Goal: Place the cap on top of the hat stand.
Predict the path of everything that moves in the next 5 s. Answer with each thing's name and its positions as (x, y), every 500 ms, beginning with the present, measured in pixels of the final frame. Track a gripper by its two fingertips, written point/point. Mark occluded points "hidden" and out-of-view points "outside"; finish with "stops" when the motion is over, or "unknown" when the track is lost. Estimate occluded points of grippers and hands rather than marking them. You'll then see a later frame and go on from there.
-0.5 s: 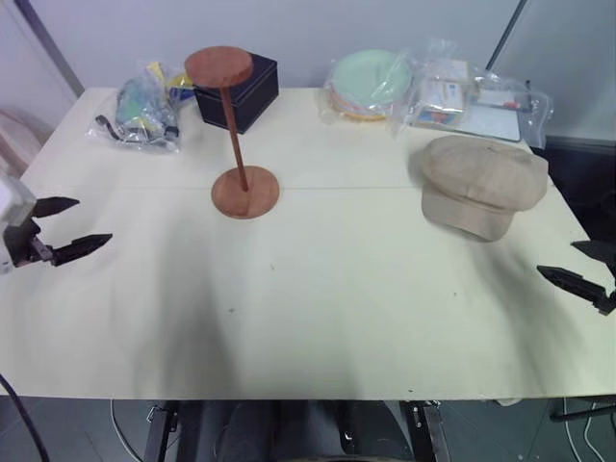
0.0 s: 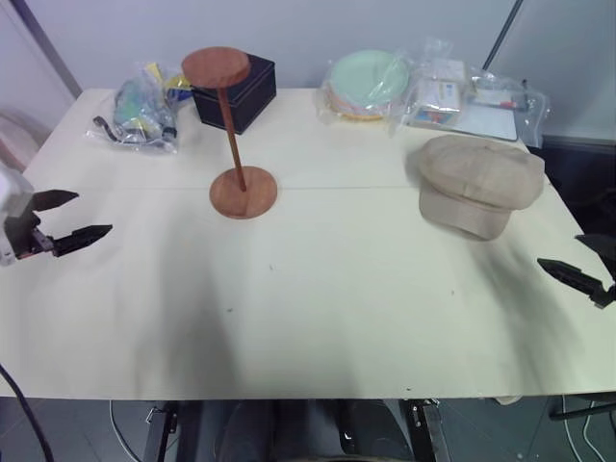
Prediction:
beige cap: (481, 184) (478, 183) (475, 181) (466, 172) hidden (189, 41) (208, 102) (216, 103) (216, 103) (222, 99) (208, 100)
left gripper: (80, 194)/(113, 226) (177, 196)/(201, 234) (274, 198)/(289, 242) (280, 187)/(295, 230) (91, 121)/(128, 143) (32, 112)/(77, 128) (61, 113)/(107, 133) (180, 144)/(222, 192) (235, 114)/(223, 141) (239, 134)/(229, 147) (198, 140)/(188, 156)
right gripper: (575, 237)/(536, 260) (528, 216)/(497, 241) (481, 196)/(458, 221) (456, 184)/(448, 195) outside (233, 48)/(228, 73) (228, 103)/(219, 147) (346, 143)/(326, 198) (400, 113)/(390, 156) (404, 115)/(391, 158) (399, 121)/(385, 161)

